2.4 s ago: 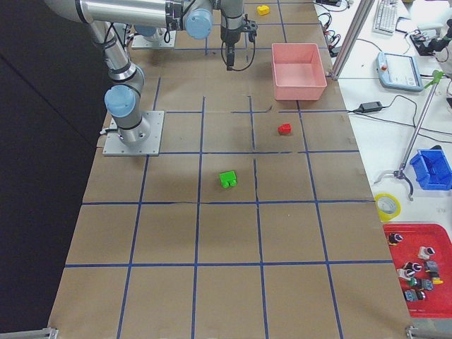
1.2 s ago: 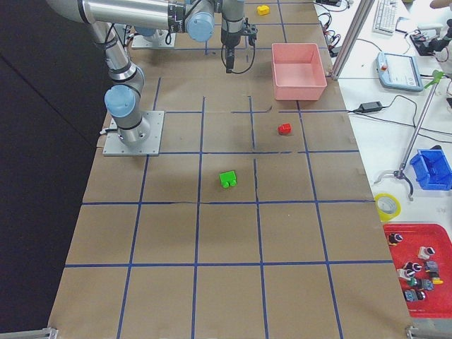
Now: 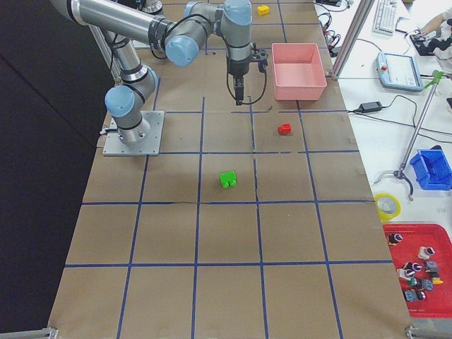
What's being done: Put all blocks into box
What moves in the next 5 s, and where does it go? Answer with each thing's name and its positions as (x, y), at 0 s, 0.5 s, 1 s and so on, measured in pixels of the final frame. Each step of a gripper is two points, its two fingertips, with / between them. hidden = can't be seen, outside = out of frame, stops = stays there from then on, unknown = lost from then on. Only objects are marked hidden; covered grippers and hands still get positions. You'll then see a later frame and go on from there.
robot's left gripper: outside outside outside outside outside/(233, 2) (242, 4)/(233, 10) (239, 7)/(230, 13) (239, 8)/(229, 13) (238, 10)/(231, 14) (238, 9)/(232, 12) outside
robot's right gripper: (238, 90)/(239, 106) (236, 111)/(237, 128) (237, 132)/(239, 151) (232, 152)/(233, 170) (229, 161)/(233, 179) (230, 165)/(235, 182) (228, 168)/(233, 186) (227, 170)/(232, 188) (228, 171)/(233, 188) stops

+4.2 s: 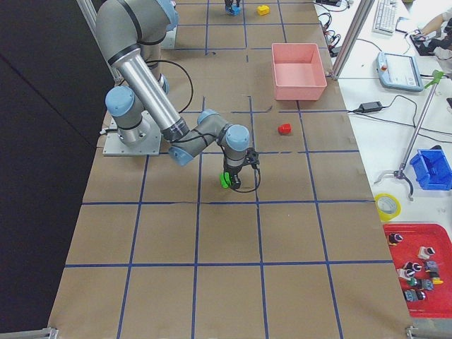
green block: (227, 179) (228, 179) (230, 179) (238, 175) (256, 149) (274, 123) (284, 99) (289, 77) (292, 61) hidden hidden
blue block: (233, 10) hidden hidden hidden hidden (292, 38) (290, 46) (288, 60) (287, 69) stops
robot's left gripper: (238, 10)/(232, 13) (240, 5)/(234, 9) outside outside outside/(290, 5) (297, 27)/(297, 32) (296, 46)/(297, 52) (296, 42)/(298, 50) (298, 16)/(301, 23) outside/(297, 2) outside
robot's right gripper: (228, 172)/(233, 188) (228, 175)/(231, 186) (230, 175)/(233, 186) (240, 169)/(244, 182) (258, 146)/(262, 158) (275, 118)/(279, 131) (294, 90)/(297, 103) (299, 64)/(299, 77) (297, 50)/(295, 62) (302, 44)/(300, 56) (300, 43)/(299, 59)

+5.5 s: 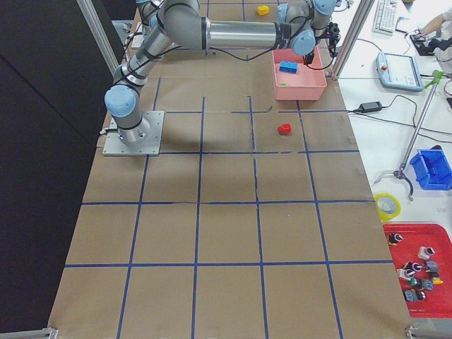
red block: (285, 129) (285, 129) (285, 129) (285, 129) (284, 129) (284, 129) (285, 125) (286, 118) (287, 111) (292, 93) (296, 74)
yellow block: (263, 10) (263, 10) (263, 10) (263, 10) (262, 10) (262, 10) hidden hidden hidden hidden (288, 1)
robot's left gripper: outside outside outside/(267, 3) (258, 3)/(267, 8) (259, 5)/(268, 10) (258, 8)/(267, 13) (260, 9)/(266, 13) (263, 7)/(268, 11) outside outside outside
robot's right gripper: (305, 47)/(305, 64) (304, 70)/(306, 85) (296, 90)/(298, 105) (289, 106)/(292, 121) (284, 119)/(287, 133) (284, 122)/(287, 136) (285, 126)/(286, 133) (287, 123)/(288, 129) (289, 111)/(290, 116) (289, 91)/(289, 97) (295, 68)/(295, 75)

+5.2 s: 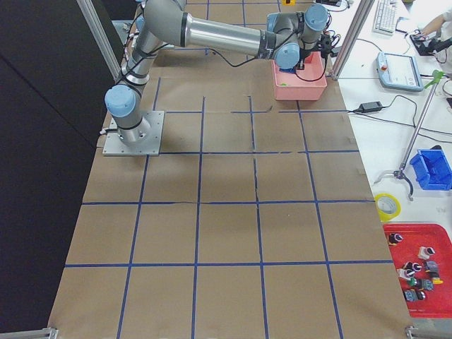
red block: (298, 66) (294, 73) (289, 80) stops
yellow block: (288, 1) hidden hidden hidden hidden hidden hidden (290, 57) stops
robot's left gripper: outside/(287, 4) (290, 22)/(291, 27) (293, 35)/(294, 41) (296, 35)/(299, 44) (298, 18)/(301, 27) outside/(289, 0) outside outside stops
robot's right gripper: (297, 62)/(297, 69) (298, 56)/(297, 63) (297, 51)/(296, 66) (299, 59)/(299, 77) (291, 70)/(292, 86) (274, 55)/(275, 71) (256, 46)/(258, 61) (244, 48)/(246, 62) (240, 51)/(242, 65) stops

